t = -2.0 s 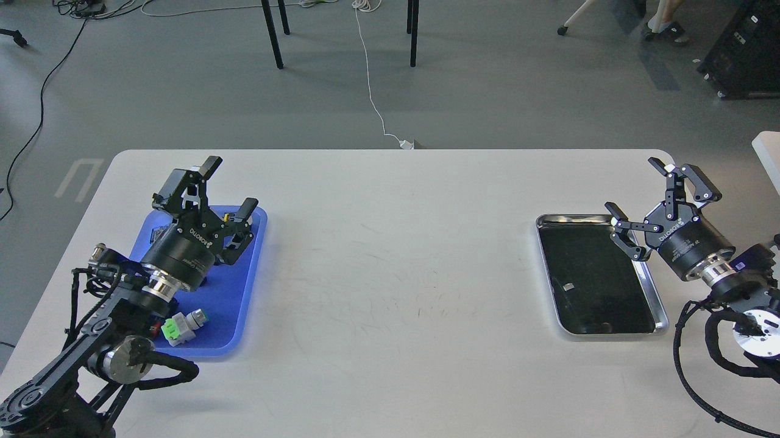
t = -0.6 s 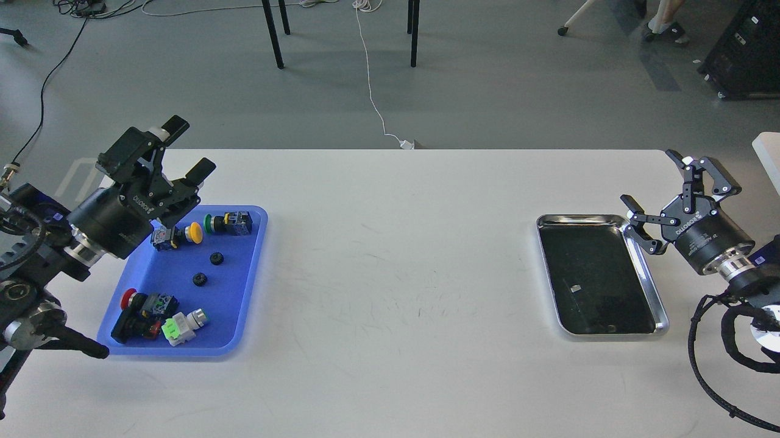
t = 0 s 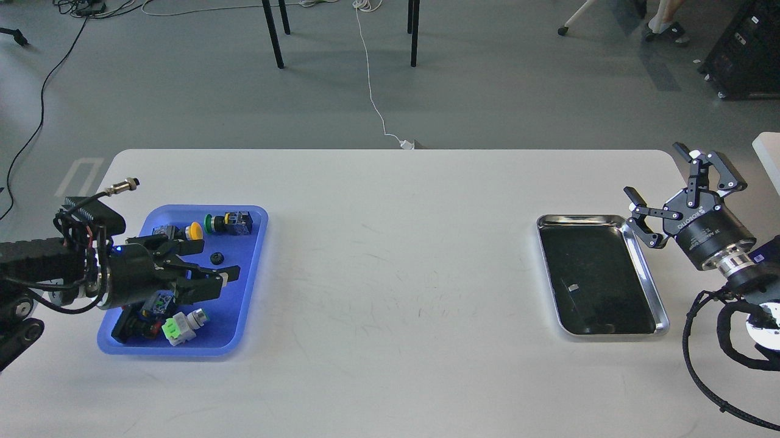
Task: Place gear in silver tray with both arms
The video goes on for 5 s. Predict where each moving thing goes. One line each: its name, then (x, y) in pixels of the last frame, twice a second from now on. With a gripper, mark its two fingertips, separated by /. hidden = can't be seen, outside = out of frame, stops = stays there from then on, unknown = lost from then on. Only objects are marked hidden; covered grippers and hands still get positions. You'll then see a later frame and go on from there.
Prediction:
small black gear: hidden hidden (200, 279) (200, 279) (200, 279) (229, 237) (340, 236) (402, 266) (439, 293) (427, 305) (423, 300)
robot's left gripper: (236, 278)/(203, 253) (216, 277)/(186, 255) (203, 283)/(183, 270) (204, 282)/(186, 271) (201, 281)/(196, 278) (230, 237)/(226, 233) (341, 236)/(337, 230) (404, 267)/(401, 260) (446, 295)/(444, 287) (431, 306)/(429, 298) (429, 322)/(418, 281)
robot's right gripper: (674, 146)/(628, 186) (665, 148)/(619, 188) (664, 149)/(618, 189) (663, 146)/(617, 185) (668, 143)/(621, 182) (671, 141)/(623, 180) (674, 144)/(626, 183) (689, 153)/(642, 192) stops

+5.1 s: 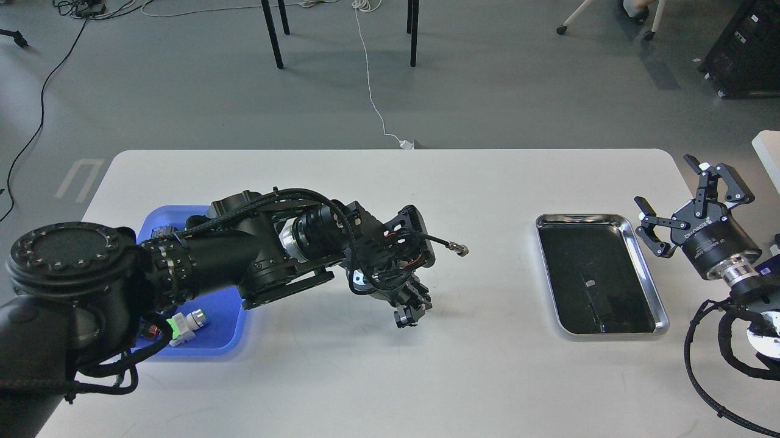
robot's left gripper: (429, 320)/(418, 279) (468, 281)/(446, 238) (365, 147)/(358, 174) (201, 133)/(236, 170) (182, 143)/(222, 180) (180, 150)/(220, 187) stops
robot's right gripper: (686, 158)/(640, 196) (688, 158)/(642, 197) (610, 150)/(596, 193) (491, 194)/(517, 206) (433, 260)/(460, 232) (403, 300)/(420, 262) (400, 306)/(412, 276) (410, 309)/(421, 280) (411, 309)/(420, 286) (415, 306)/(420, 295) (417, 303)/(420, 295)

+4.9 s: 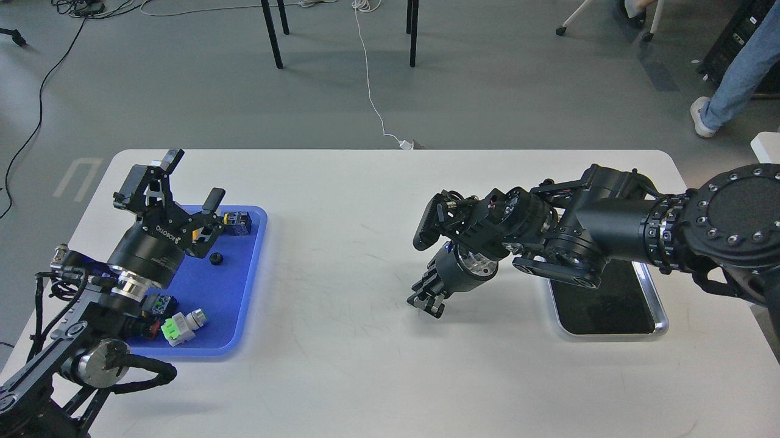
small black gear: (423, 299) (497, 268) (595, 230) (595, 243) (587, 258) stops
robot's left gripper: (177, 153)/(218, 189) (178, 153)/(218, 189) (180, 149)/(221, 185) (182, 150)/(223, 186) (184, 150)/(226, 186) (185, 150)/(228, 186) (185, 148)/(227, 184) (234, 162)/(245, 194) (247, 241)/(215, 215) (231, 252)/(214, 238) (225, 254)/(208, 240)
robot's right gripper: (416, 305)/(419, 297) (481, 231)/(486, 223) (593, 225)/(599, 218) (596, 249)/(603, 242) (579, 256)/(588, 246) (572, 245)/(603, 219) (566, 164)/(585, 190) (626, 148)/(596, 190) (636, 151)/(600, 192) (638, 161)/(603, 202) (638, 163)/(603, 203)

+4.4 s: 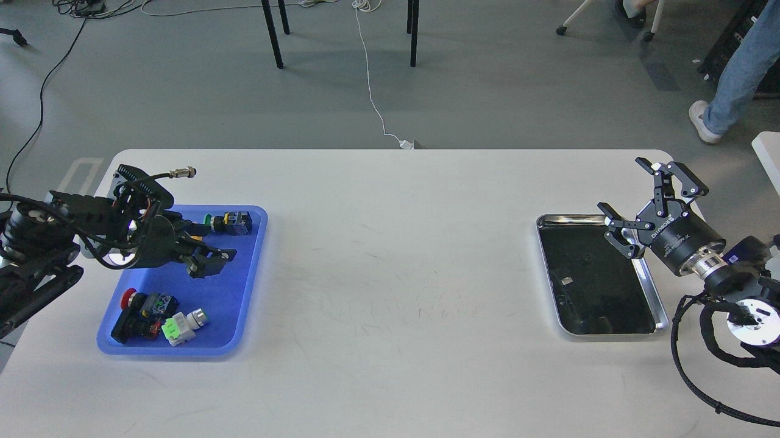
small black gear: hidden hidden hidden (216, 258) (216, 258) (241, 247) (352, 224) (418, 257) (442, 288) (436, 285) (426, 276)
robot's left gripper: (232, 251)/(214, 235) (226, 252)/(209, 238) (220, 257)/(205, 246) (226, 259)/(212, 248) (220, 259)/(215, 255) (245, 231)/(241, 227) (363, 231)/(360, 225) (427, 265)/(424, 258) (446, 288)/(443, 281) (441, 284)/(437, 277) (429, 273)/(424, 268)
robot's right gripper: (638, 160)/(603, 201) (638, 162)/(603, 203) (638, 165)/(603, 206) (639, 165)/(604, 206) (640, 165)/(605, 205) (641, 164)/(605, 205) (653, 169)/(618, 210) (657, 176)/(623, 217) (661, 178)/(627, 219) stops

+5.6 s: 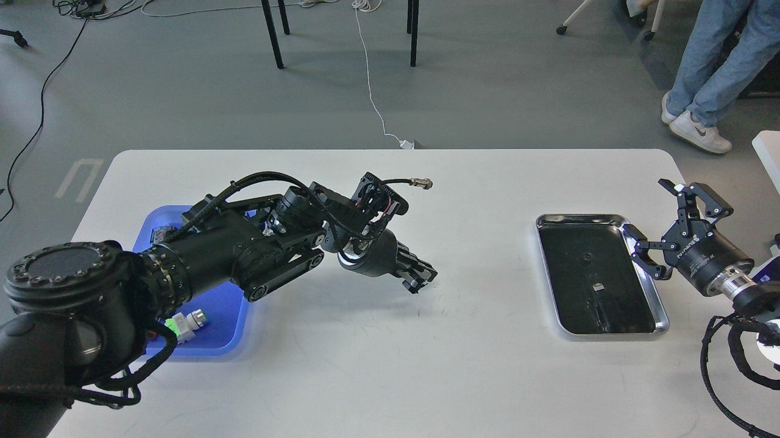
small black gear: (429, 276) (428, 286) (428, 295) (428, 297) (428, 297) (428, 297) (428, 297) hidden hidden (428, 297) (482, 290)
robot's left gripper: (434, 277)/(428, 271) (431, 286)/(425, 280) (443, 285)/(428, 271) (519, 258)/(484, 250) (398, 147)/(397, 184) (274, 123)/(291, 162) (232, 120)/(260, 159) stops
robot's right gripper: (662, 182)/(628, 223) (661, 182)/(627, 223) (660, 185)/(627, 225) (660, 185)/(627, 226) (622, 196)/(605, 240) (536, 194)/(558, 213) (442, 255)/(472, 232) (412, 297)/(429, 259) (413, 314)/(422, 285) (421, 307)/(426, 290) (430, 299)/(432, 291)

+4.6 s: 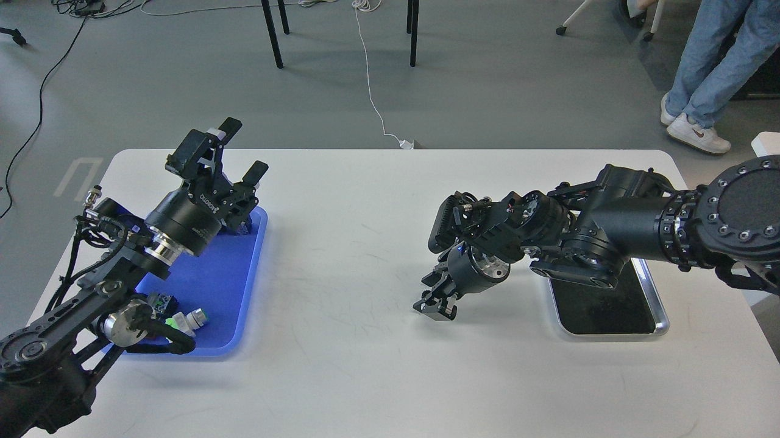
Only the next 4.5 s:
small black gear: (428, 297) (492, 289) (556, 280) (620, 295) (611, 297) (603, 299) stops
robot's left gripper: (234, 123)/(261, 163) (235, 121)/(263, 161) (237, 122)/(265, 162) (242, 123)/(271, 163) (243, 123)/(271, 163) (245, 123)/(273, 163) (245, 136)/(273, 175) (224, 125)/(255, 163) (181, 95)/(222, 134) (188, 117)/(232, 154)
robot's right gripper: (422, 305)/(426, 292) (433, 294)/(435, 286) (519, 250)/(523, 244) (611, 297)/(617, 291) (599, 298)/(609, 287) (576, 277)/(606, 252) (535, 157)/(553, 183) (604, 86)/(585, 134) (607, 75)/(578, 123) (613, 91)/(579, 135)

